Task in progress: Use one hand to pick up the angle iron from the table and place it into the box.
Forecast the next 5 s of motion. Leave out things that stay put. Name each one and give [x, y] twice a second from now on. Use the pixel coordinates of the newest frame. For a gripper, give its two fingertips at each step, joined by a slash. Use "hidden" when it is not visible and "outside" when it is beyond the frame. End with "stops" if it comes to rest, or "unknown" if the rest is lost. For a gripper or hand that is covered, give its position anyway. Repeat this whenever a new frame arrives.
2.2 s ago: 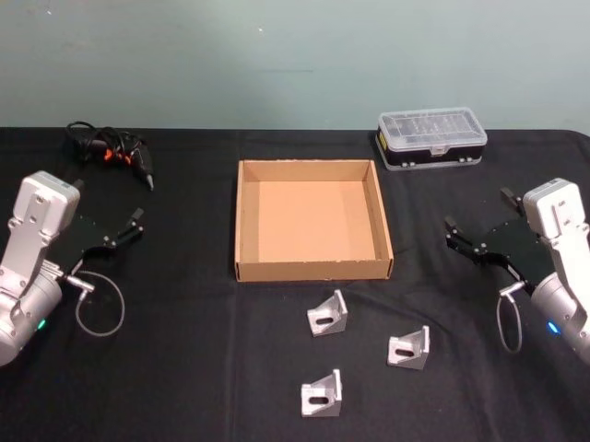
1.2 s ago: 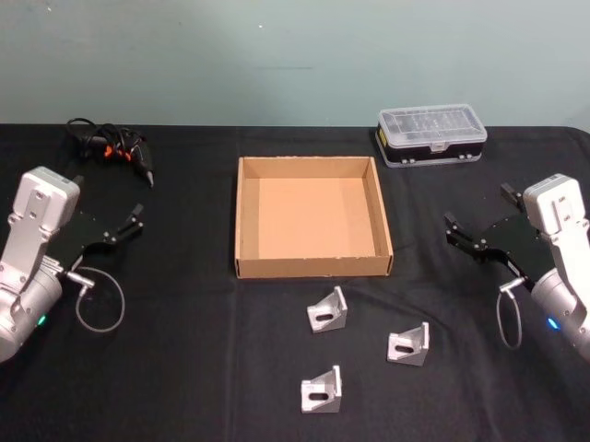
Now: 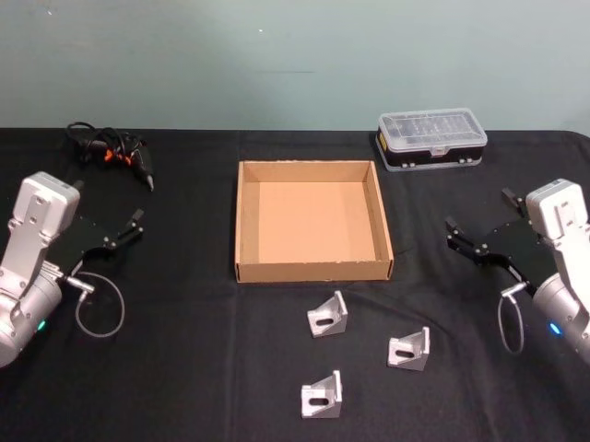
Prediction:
robot's right gripper: [452, 219]/[504, 191] [479, 207]/[534, 179] [474, 228]/[516, 185] [471, 298]/[490, 241] [462, 341]/[477, 283] [439, 363]/[451, 308] [427, 369]/[439, 313] [418, 369]/[430, 315] [412, 370]/[423, 317] [409, 365]/[421, 316] [411, 352]/[417, 327]

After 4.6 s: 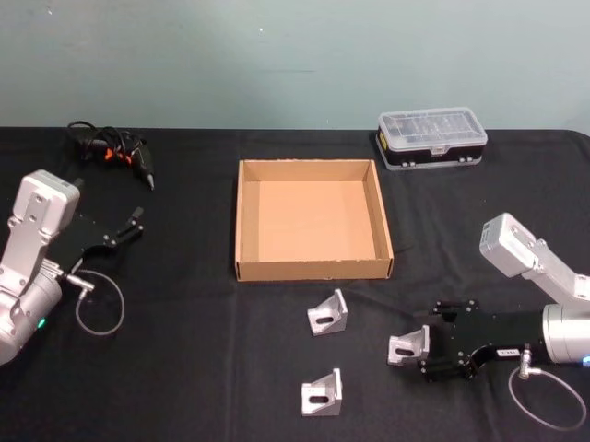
silver angle bracket: [409, 347] [409, 340] [410, 297] [399, 226] [370, 208] [350, 215] [344, 226] [344, 230] [342, 239] stops
robot's right gripper: [409, 363]/[419, 318] [411, 352]/[417, 327] [410, 313]/[419, 289] [399, 225]/[416, 204] [362, 210]/[378, 191] [344, 217]/[359, 200] [340, 228]/[354, 210] [339, 234]/[358, 213] [341, 230]/[373, 192] [362, 218]/[397, 178] [385, 237]/[417, 187]

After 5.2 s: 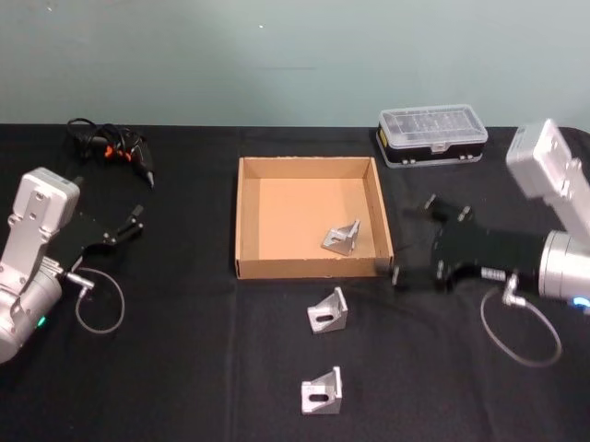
silver angle bracket: [322, 393] [322, 393] [322, 393] [322, 393] [322, 393] [322, 393] [322, 393] [321, 386] [315, 329] [309, 239] [304, 207]
robot's right gripper: [380, 270]/[405, 214] [366, 361]/[376, 297] [346, 404]/[352, 339] [331, 430]/[335, 363] [329, 430]/[334, 364] [326, 422]/[332, 358] [326, 411]/[330, 367] [327, 403]/[330, 374] [319, 313]/[330, 287] [307, 227]/[324, 209] [301, 211]/[320, 196]

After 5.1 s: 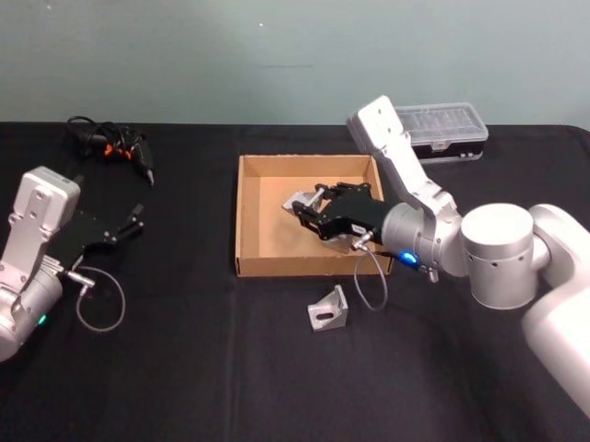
silver angle bracket: [303, 203] [289, 212] [289, 231] stops
robot's right gripper: [299, 209]/[317, 194] [283, 216]/[300, 201] [280, 225]/[307, 202] [292, 217]/[331, 184] [321, 225]/[356, 183] [343, 288]/[363, 233] [349, 337]/[361, 281] [347, 346]/[358, 291] [339, 336]/[350, 283] [330, 334]/[341, 281] [325, 337]/[335, 284]

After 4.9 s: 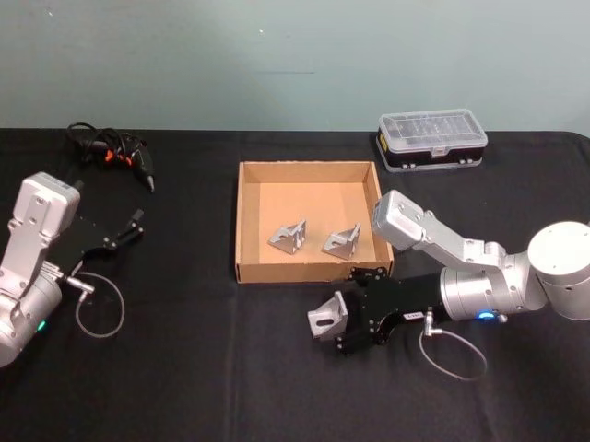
silver angle bracket: [328, 313] [328, 313] [329, 319] [328, 307] [339, 234] [342, 177] [331, 178] [324, 192] [325, 204] stops
robot's right gripper: [327, 336]/[337, 283] [324, 335]/[333, 284] [328, 323]/[334, 296] [327, 313]/[333, 288] [335, 253]/[344, 229] [339, 175]/[355, 156] [327, 179]/[341, 161] [319, 194]/[333, 176] [319, 204]/[335, 184] [316, 193]/[347, 154] [342, 166]/[383, 123]

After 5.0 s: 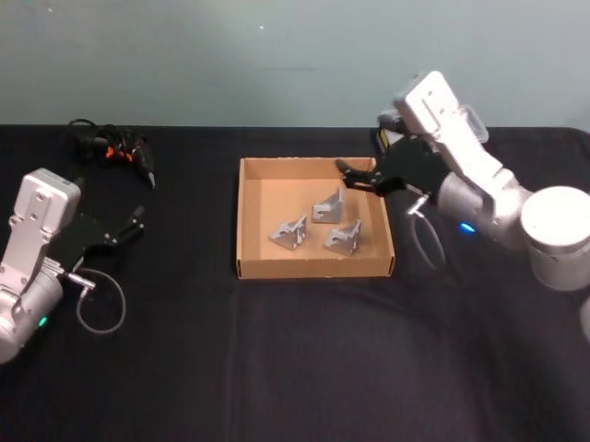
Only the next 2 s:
robot's right gripper: [342, 166]/[383, 123] [406, 172]/[456, 132] [425, 183]/[478, 147] stops

